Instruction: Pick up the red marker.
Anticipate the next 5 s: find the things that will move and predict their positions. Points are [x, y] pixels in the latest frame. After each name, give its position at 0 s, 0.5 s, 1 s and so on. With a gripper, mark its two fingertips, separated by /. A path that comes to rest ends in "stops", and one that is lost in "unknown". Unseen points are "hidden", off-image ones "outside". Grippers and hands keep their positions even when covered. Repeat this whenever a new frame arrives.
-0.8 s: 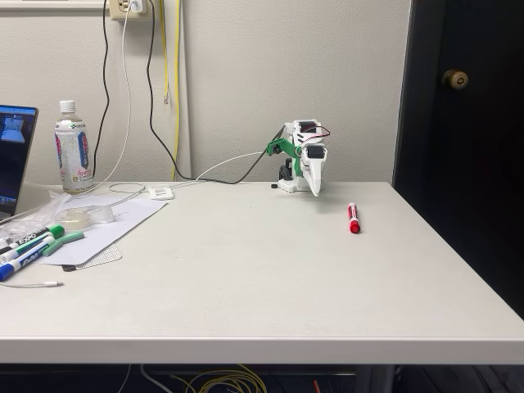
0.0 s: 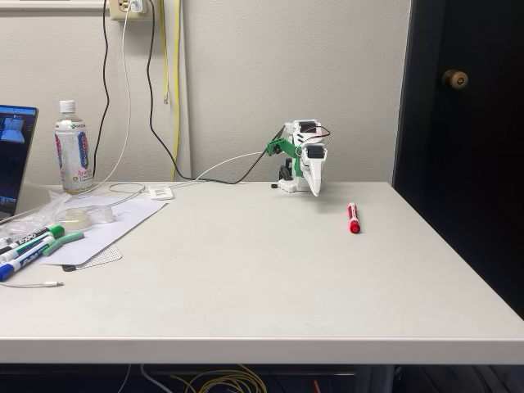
white robot gripper: [315, 195]/[317, 196] [315, 195]/[317, 196] [315, 195]/[317, 196] [316, 189]/[318, 190] [317, 185]/[319, 185] [315, 184]/[317, 183] [314, 195]/[318, 193] [325, 199]/[333, 197] [330, 204]/[348, 202] [332, 210]/[359, 209] [337, 217]/[364, 215]

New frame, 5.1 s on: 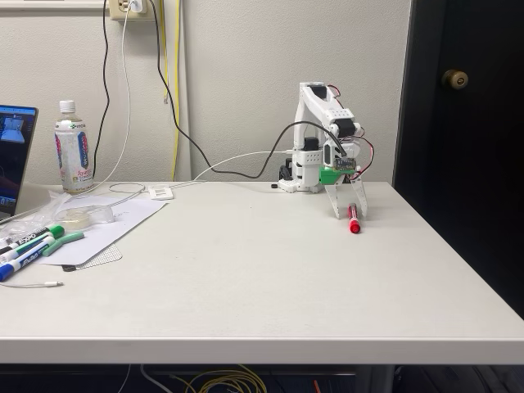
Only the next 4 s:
red marker: [354, 218] [349, 218] [349, 218] [341, 182] [326, 156] [308, 141] [303, 135] [303, 134] [308, 138]
white robot gripper: [338, 219]/[365, 217] [342, 221]/[357, 220] [343, 221]/[356, 220] [337, 186]/[347, 182] [322, 161]/[328, 155] [306, 145]/[307, 137] [300, 140]/[302, 131] [300, 139]/[302, 130] [305, 142]/[307, 134]

